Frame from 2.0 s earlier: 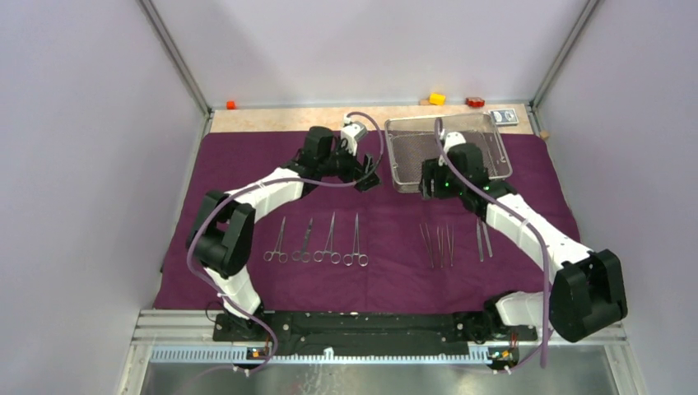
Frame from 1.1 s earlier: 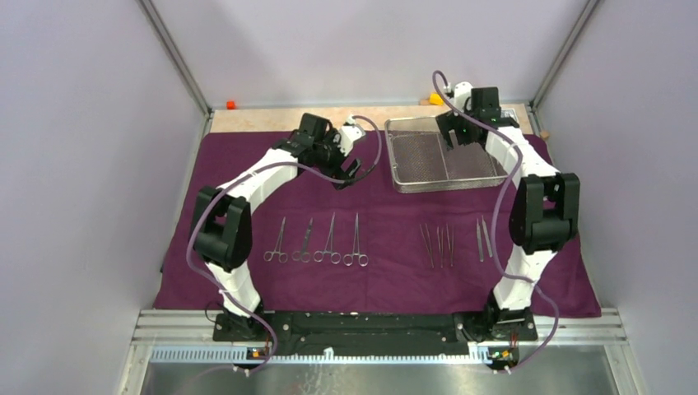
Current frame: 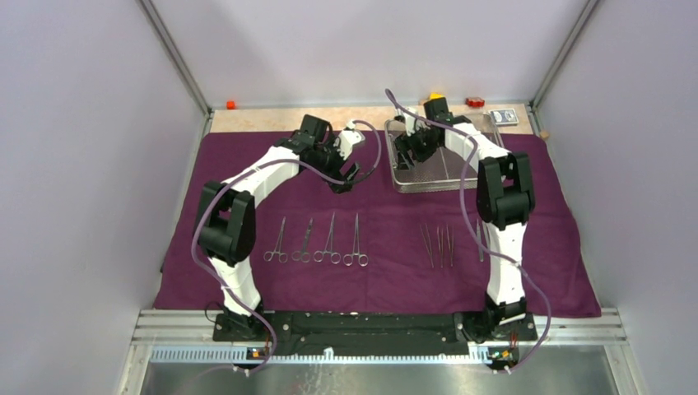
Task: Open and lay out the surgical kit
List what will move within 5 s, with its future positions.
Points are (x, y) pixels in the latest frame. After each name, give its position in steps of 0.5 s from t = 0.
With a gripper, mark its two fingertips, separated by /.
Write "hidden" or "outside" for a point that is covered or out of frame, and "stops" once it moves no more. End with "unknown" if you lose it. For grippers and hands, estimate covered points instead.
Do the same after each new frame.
robot's right gripper: (398, 169)/(411, 160) (397, 170)/(408, 161) (395, 175)/(405, 166) (396, 174)/(405, 167) (404, 169)/(412, 165) (399, 167)/(406, 164) (393, 178)/(400, 174) (393, 175)/(397, 172) (397, 172)/(398, 171) (404, 167)/(404, 167) (397, 170)/(402, 166)

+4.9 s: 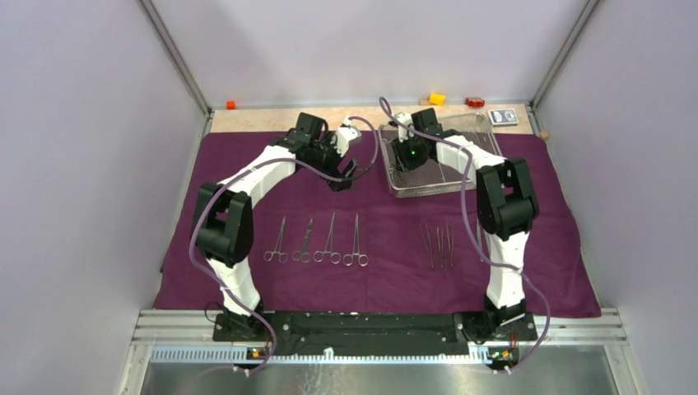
flat steel scalpel handle: (393, 163) (393, 163) (394, 163) (403, 157) (414, 150) (408, 150) (391, 154) (386, 153) (385, 155) (389, 174) (399, 217)
robot's left gripper: (336, 168)/(351, 187) (336, 168)/(350, 186) (335, 168)/(349, 186) (334, 167)/(349, 186) (337, 158)/(352, 176) (357, 149)/(371, 161) (376, 152)/(383, 158) (380, 144)/(383, 148) (381, 147)/(381, 147) (387, 165)/(387, 165) (402, 213)/(402, 213)
robot's right gripper: (397, 169)/(403, 166) (393, 173)/(399, 169) (397, 174)/(400, 172) (401, 170)/(402, 170) (416, 152)/(416, 152) (408, 150)/(408, 150) (386, 154)/(386, 154) (382, 153)/(382, 153) (382, 153)/(382, 153) (395, 158)/(398, 156) (449, 164)/(455, 162)

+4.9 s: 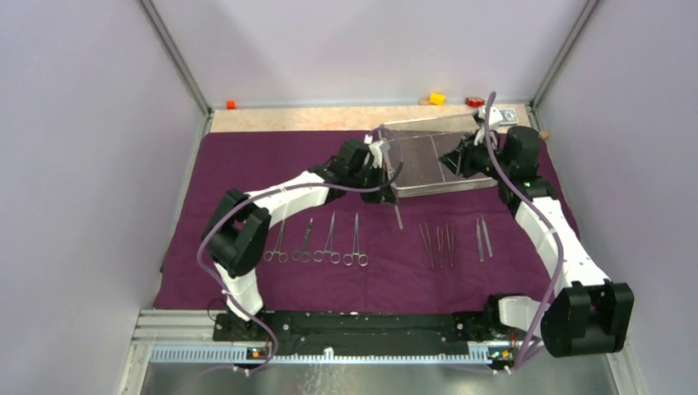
flat steel scalpel handle: (396, 207) (408, 245) (411, 252) (415, 252) (416, 252) (416, 252) (416, 252) (416, 252) (416, 252) (413, 249) (408, 242)
robot's left gripper: (397, 202)/(397, 202) (410, 242)/(410, 242) (413, 246)/(413, 246) (410, 246)/(414, 245) (409, 246)/(416, 245) (415, 227)/(423, 227) (413, 230)/(421, 232) (413, 231)/(419, 233) (416, 233)/(418, 234) (415, 233)/(415, 233) (414, 227)/(414, 227)
robot's right gripper: (440, 156)/(444, 154) (456, 164)/(462, 162) stops

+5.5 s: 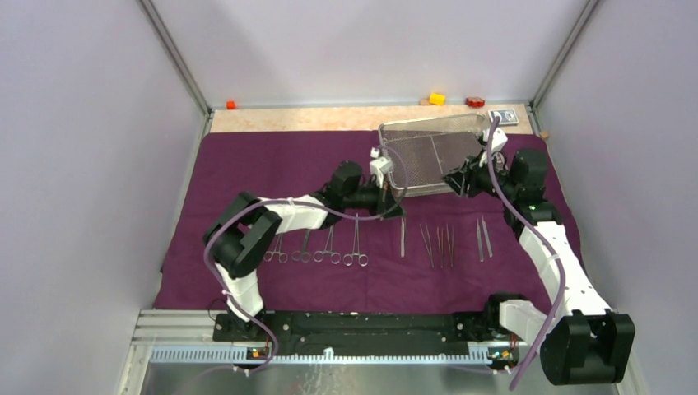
flat steel scalpel handle: (402, 235) (398, 218) (396, 208) (397, 209) (398, 209) (398, 209) (399, 208) (401, 210) (402, 212) (403, 221) (405, 231)
robot's left gripper: (405, 212)/(405, 212) (397, 184)/(397, 184) (397, 185)/(397, 185) (396, 186)/(396, 186) (397, 188)/(397, 188) (397, 189)/(397, 189) (396, 188)/(397, 189) (391, 180)/(396, 184) (377, 169)/(384, 173) (362, 156)/(370, 160) (358, 155)/(367, 160)
robot's right gripper: (443, 174)/(450, 171) (404, 201)/(411, 193) (394, 203)/(401, 197) (393, 200)/(397, 196) (393, 198)/(396, 195) (393, 199)/(395, 197) (395, 197)/(395, 197) (395, 196)/(395, 196) (397, 199)/(397, 199) (396, 212)/(396, 212) (404, 221)/(404, 221)

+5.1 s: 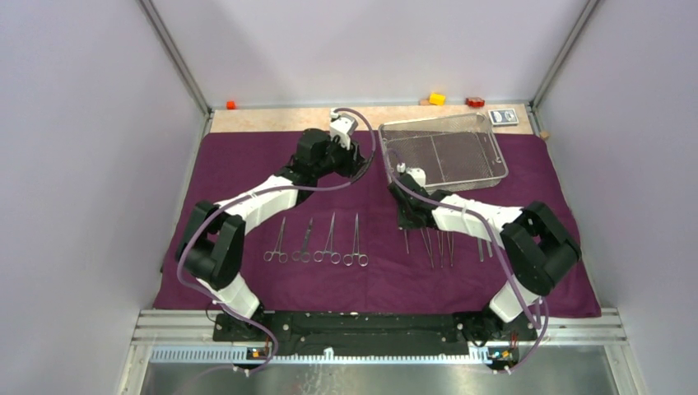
robot's left gripper: (358, 156)/(366, 161) (354, 158)/(363, 162) (350, 156)/(360, 161) (343, 152)/(355, 157) (343, 151)/(355, 157) stops
robot's right gripper: (405, 222)/(405, 222) (403, 228)/(403, 228) (405, 228)/(405, 228) (411, 229)/(411, 229) (410, 228)/(410, 228) (408, 228)/(412, 228) (408, 224)/(416, 223) (410, 206)/(417, 203) (405, 208)/(410, 204) (402, 215)/(405, 211) (401, 215)/(403, 213)

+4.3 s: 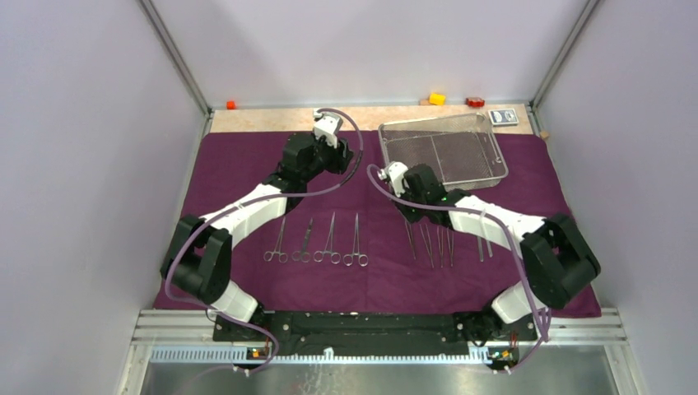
robot's right gripper: (403, 211)/(407, 207) (401, 215)/(404, 213) (402, 215)/(403, 214) (403, 217)/(404, 217) (404, 218)/(404, 218) (405, 219)/(405, 219) stops

